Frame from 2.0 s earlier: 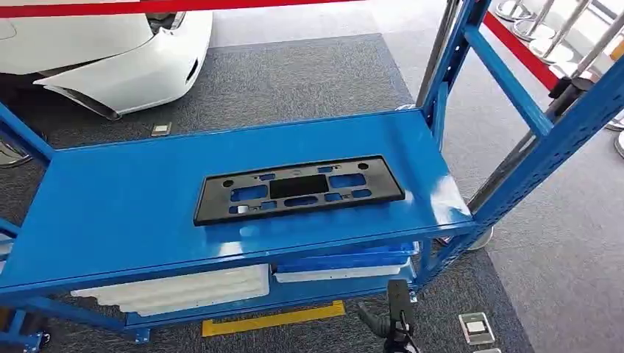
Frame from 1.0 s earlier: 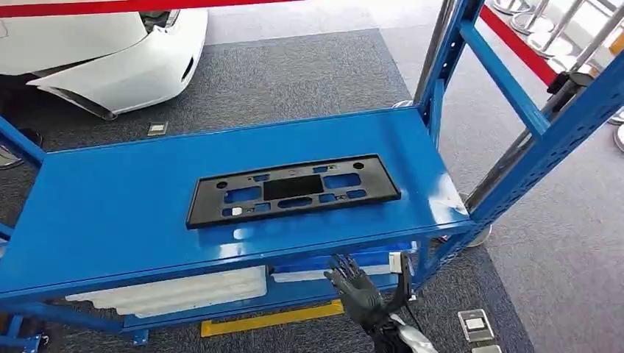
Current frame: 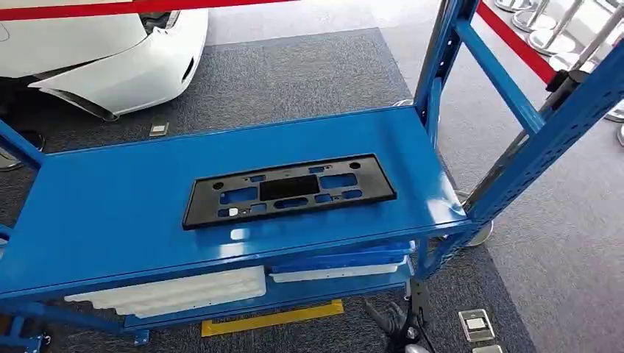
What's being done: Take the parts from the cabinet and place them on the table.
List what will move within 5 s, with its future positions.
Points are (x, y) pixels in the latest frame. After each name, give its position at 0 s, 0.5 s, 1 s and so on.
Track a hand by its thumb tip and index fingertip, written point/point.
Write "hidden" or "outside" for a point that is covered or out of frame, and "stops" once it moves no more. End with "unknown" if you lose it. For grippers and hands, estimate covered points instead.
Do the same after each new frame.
right robot hand: (365, 299)/(392, 302) (371, 304)/(401, 302) (354, 283)/(378, 268) (343, 274)/(364, 251) (346, 275)/(370, 256) (347, 274)/(368, 260) (329, 267)/(340, 258) (306, 267)/(313, 260) (293, 274)/(288, 273) (280, 278)/(263, 279) (261, 275)/(250, 261)

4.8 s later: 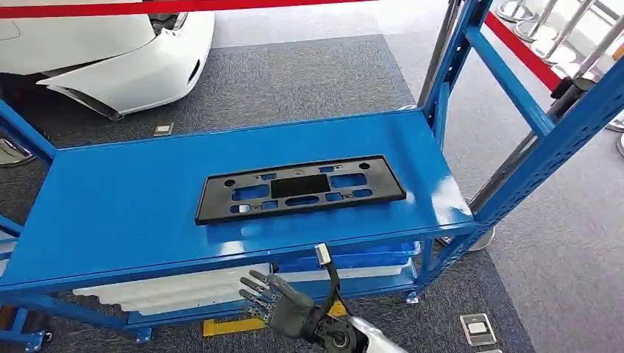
right robot hand: (269, 276)/(251, 272) (249, 274)/(249, 244) (273, 241)/(293, 196) (307, 209)/(337, 155) (324, 213)/(329, 161) (327, 237)/(309, 172) (329, 239)/(307, 177) (337, 237)/(317, 181) (355, 231)/(341, 180) (365, 225)/(358, 174) (368, 220)/(368, 165)

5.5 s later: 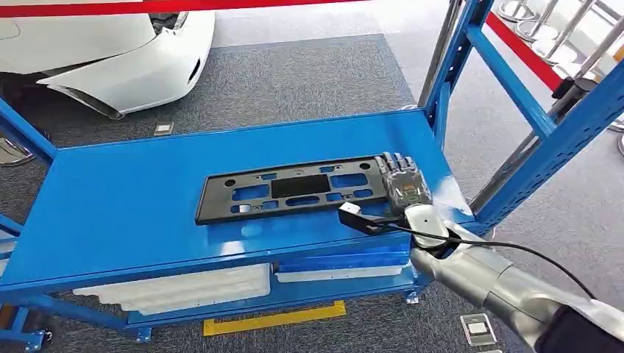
right robot hand: (371, 216)/(377, 156) (361, 215)/(365, 156) (351, 215)/(352, 155) (350, 215)/(350, 156) (351, 213)/(352, 155) (351, 213)/(352, 155) (351, 213)/(352, 154) (353, 213)/(355, 154) (357, 213)/(361, 155) (361, 213)/(366, 156) (370, 218)/(371, 160)

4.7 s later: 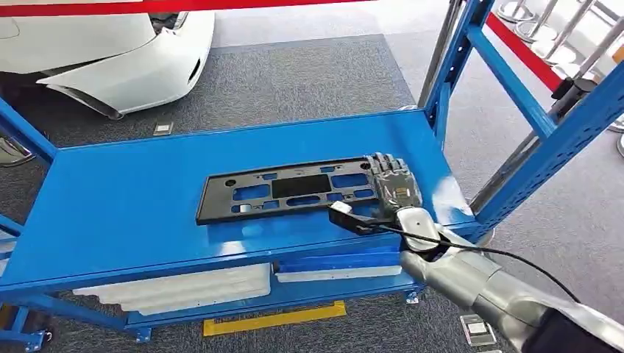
green plastic crate: hidden hidden hidden hidden (71, 122) (152, 79) (233, 37) (241, 32) (230, 36) (219, 41) (219, 41)
right robot hand: (363, 213)/(369, 156) (374, 221)/(373, 163) (367, 216)/(368, 158) (359, 211)/(363, 153) (357, 209)/(362, 152) (361, 211)/(367, 157) (365, 214)/(371, 162) (364, 212)/(371, 159) (361, 208)/(369, 153) (359, 205)/(367, 148) (358, 204)/(364, 149)
human hand: outside outside outside outside (70, 77)/(68, 86) (143, 49)/(142, 59) (217, 21)/(216, 32) (177, 31)/(175, 42) (108, 51)/(104, 61) (39, 71)/(33, 80) outside

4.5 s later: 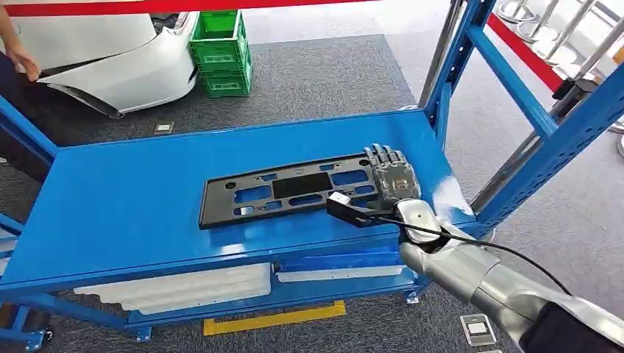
black license plate holder: (301, 188) (301, 188) (301, 188) (301, 188) (301, 188) (301, 186) (298, 182) (298, 176) (291, 159) (267, 134) (232, 137)
right robot hand: (359, 205)/(367, 148) (358, 204)/(364, 149) (356, 204)/(363, 150) (355, 203)/(362, 151) (353, 201)/(362, 152) (354, 201)/(361, 155) (359, 194)/(361, 161) (363, 185)/(361, 164) (359, 174)/(355, 152) (347, 147)/(341, 125) (331, 150)/(322, 127)

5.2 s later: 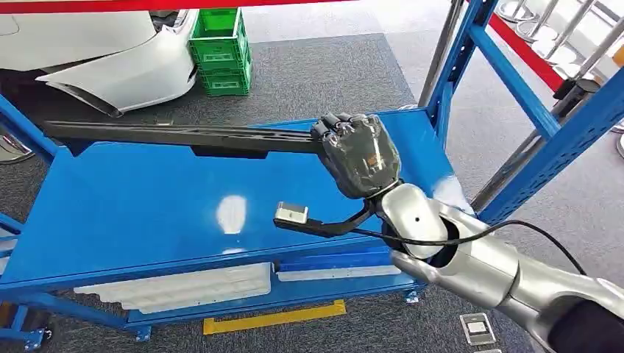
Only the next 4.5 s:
black license plate holder: (218, 140) (216, 139) (224, 139) (227, 181) (242, 190) (242, 192) (242, 194) (242, 197) (241, 202) (240, 208)
green plastic crate: (219, 41) (219, 41) (216, 37) (180, 45) (193, 39) (197, 36) (202, 34) (224, 30) (271, 25) (318, 20)
right robot hand: (325, 153)/(315, 130) (326, 153)/(316, 130) (332, 158)/(325, 137) (317, 162)/(307, 140) (328, 165)/(319, 141) (328, 166)/(319, 142) (328, 166)/(319, 143) (327, 167)/(317, 144) (324, 168)/(313, 144) (320, 169)/(309, 144)

